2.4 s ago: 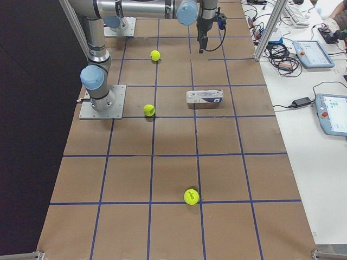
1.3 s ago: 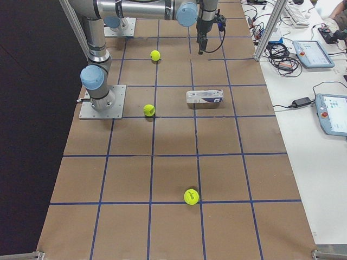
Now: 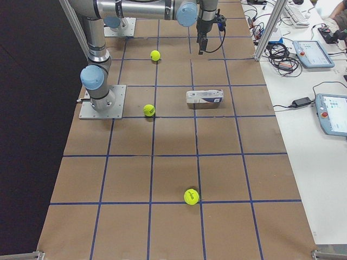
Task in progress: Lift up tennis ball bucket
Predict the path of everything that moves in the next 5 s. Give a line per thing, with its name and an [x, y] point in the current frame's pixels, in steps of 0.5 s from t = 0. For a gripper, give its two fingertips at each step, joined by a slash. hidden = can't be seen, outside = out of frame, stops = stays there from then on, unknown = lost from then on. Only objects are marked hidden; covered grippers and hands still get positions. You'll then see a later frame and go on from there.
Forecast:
clear tennis ball can with white label: [204, 97] [204, 97] [204, 97] [204, 97] [204, 97] [204, 97] [205, 96] [205, 96] [205, 95] [207, 83] [208, 67]
robot's right gripper: [199, 43]/[200, 54] [200, 45]/[202, 56] [206, 57]/[208, 69] [209, 75]/[211, 87] [210, 84]/[212, 95] [210, 88]/[211, 99] [209, 91]/[210, 102] [206, 92]/[208, 103] [207, 93]/[208, 101] [210, 81]/[211, 89] [208, 53]/[211, 60]

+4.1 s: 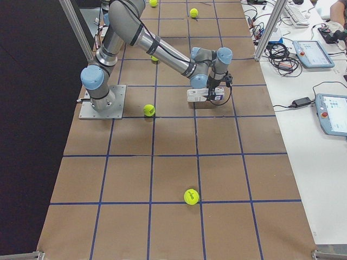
clear tennis ball can with white label: [205, 95] [207, 79] [208, 63] [210, 49] [211, 52] [211, 54] stops
robot's left gripper: outside outside outside outside outside outside outside outside outside outside [200, 1]/[203, 5]
robot's right gripper: [207, 92]/[208, 100] [210, 74]/[212, 82] [208, 49]/[211, 56] [208, 47]/[216, 51] [207, 47]/[217, 49] [208, 52]/[217, 52] [207, 54]/[216, 54] [205, 53]/[217, 53] [209, 45]/[221, 45] [214, 33]/[226, 37] [209, 40]/[216, 49]

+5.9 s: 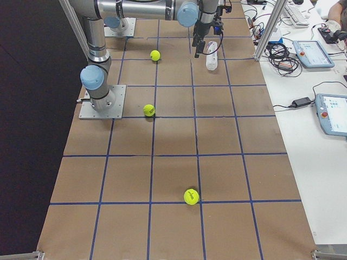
clear tennis ball can with white label: [211, 56] [212, 55] [212, 53] [213, 45] [214, 36] [214, 31] [214, 25] [214, 27] [214, 31] [210, 34] [208, 36]
robot's left gripper: [215, 33]/[217, 33] [212, 43]/[214, 43] [211, 46]/[212, 45] [214, 34]/[214, 34] [214, 22]/[214, 22] [212, 15]/[212, 15] [214, 17]/[214, 18] [214, 24]/[214, 25] [215, 22]/[214, 26] [214, 5]/[212, 13] outside

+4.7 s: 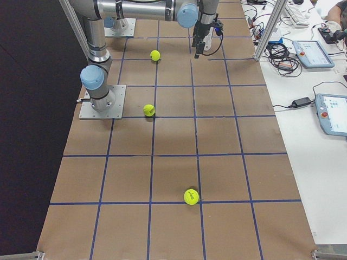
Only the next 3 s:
robot's left gripper: outside/[210, 8] outside outside outside stops

